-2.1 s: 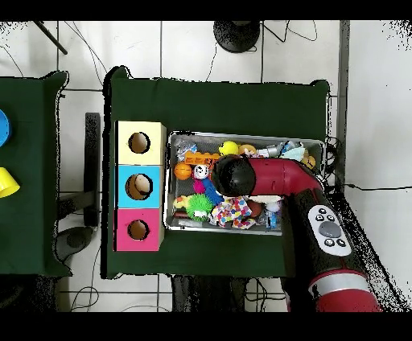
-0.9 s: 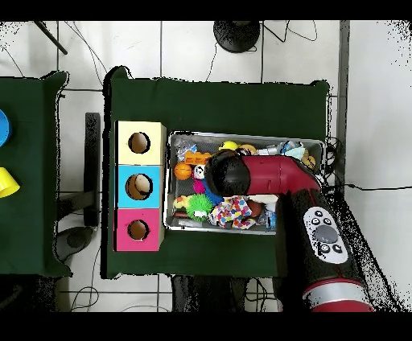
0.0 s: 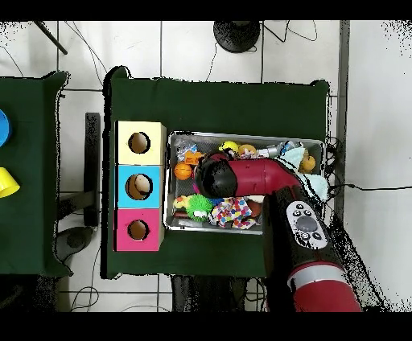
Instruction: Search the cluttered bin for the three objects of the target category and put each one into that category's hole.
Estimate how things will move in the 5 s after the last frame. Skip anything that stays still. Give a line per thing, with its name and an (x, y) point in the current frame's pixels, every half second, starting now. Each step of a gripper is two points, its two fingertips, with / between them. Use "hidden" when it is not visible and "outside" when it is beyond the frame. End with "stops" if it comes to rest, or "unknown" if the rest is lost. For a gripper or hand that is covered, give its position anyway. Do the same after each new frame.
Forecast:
gripper: (213, 154)/(225, 150) (213, 160)/(225, 156) (211, 163)/(222, 158) (208, 164)/(219, 160) (213, 163)/(213, 163) (214, 163)/(214, 163) (216, 157)/(216, 157) (219, 150)/(219, 150) (218, 150)/(220, 150) (213, 153)/(225, 148) (217, 153)/(229, 149)

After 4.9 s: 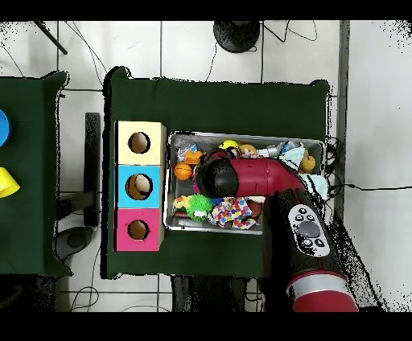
gripper: (215, 153)/(227, 149) (221, 154)/(233, 151) (218, 161)/(230, 157) (217, 166)/(229, 162) (216, 168)/(228, 164) (217, 171)/(228, 166) (216, 173)/(227, 168) (218, 169)/(229, 164) (219, 166)/(230, 162) (219, 166)/(230, 162) (221, 170)/(233, 166)

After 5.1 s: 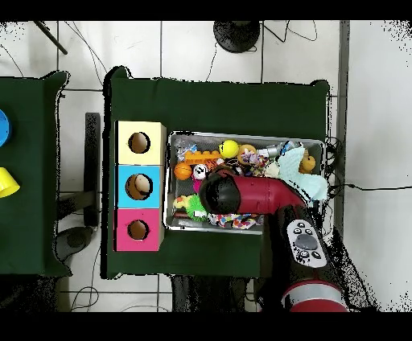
gripper: (221, 171)/(233, 167) (220, 173)/(232, 170) (218, 176)/(229, 173) (215, 173)/(227, 171) (214, 173)/(225, 170) (213, 170)/(225, 167) (213, 167)/(224, 164) (218, 165)/(218, 165) (218, 165)/(218, 165) (219, 160)/(219, 160) (220, 157)/(220, 157)

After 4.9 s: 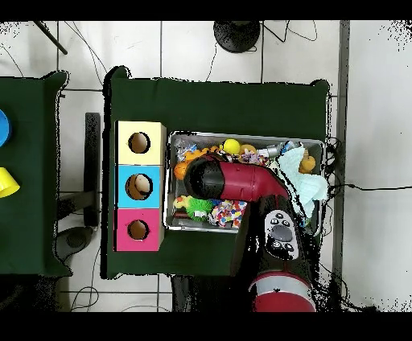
gripper: (219, 157)/(219, 157) (224, 155)/(224, 155) (225, 156)/(225, 156) (222, 153)/(222, 153) (218, 152)/(218, 152) (218, 153)/(218, 153) (215, 152)/(215, 152) (206, 152)/(206, 152) (206, 159)/(206, 159) (211, 173)/(211, 173) (204, 188)/(204, 188)

